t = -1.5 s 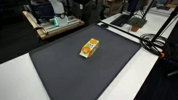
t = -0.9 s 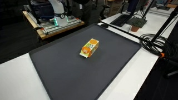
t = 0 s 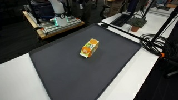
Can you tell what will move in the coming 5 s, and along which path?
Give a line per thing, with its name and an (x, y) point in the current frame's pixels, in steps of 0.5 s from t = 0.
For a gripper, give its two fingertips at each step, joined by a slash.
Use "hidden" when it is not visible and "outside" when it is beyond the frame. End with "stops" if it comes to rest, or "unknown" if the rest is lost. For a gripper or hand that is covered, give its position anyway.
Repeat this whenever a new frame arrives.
gripper: (77, 4)/(82, 6) (84, 14)/(85, 16) (89, 18)/(87, 19) (91, 21)/(88, 21) (97, 29)/(91, 28) (101, 37)/(93, 34) (100, 39)/(93, 35) (100, 42)/(92, 39) (101, 43)/(93, 39) (101, 45)/(92, 41) (100, 45)/(92, 42)

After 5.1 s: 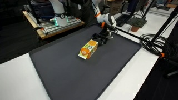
orange juice carton: (88, 49) (88, 50) (88, 50) (88, 50) (88, 50) (88, 49) (88, 46) (88, 41) stops
gripper: (100, 45)/(92, 42) (99, 46)/(91, 42) (97, 46)/(90, 41) (97, 45)/(89, 41) (96, 47)/(89, 42) (96, 46)/(89, 42) (96, 41)/(89, 38) (96, 37)/(89, 34) stops

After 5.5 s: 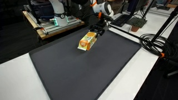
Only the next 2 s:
orange juice carton: (88, 41) (87, 44) (86, 47) stops
gripper: (96, 37)/(89, 34) (95, 40)/(89, 37) (95, 44)/(88, 40) (98, 42)/(90, 38) (98, 32)/(91, 29)

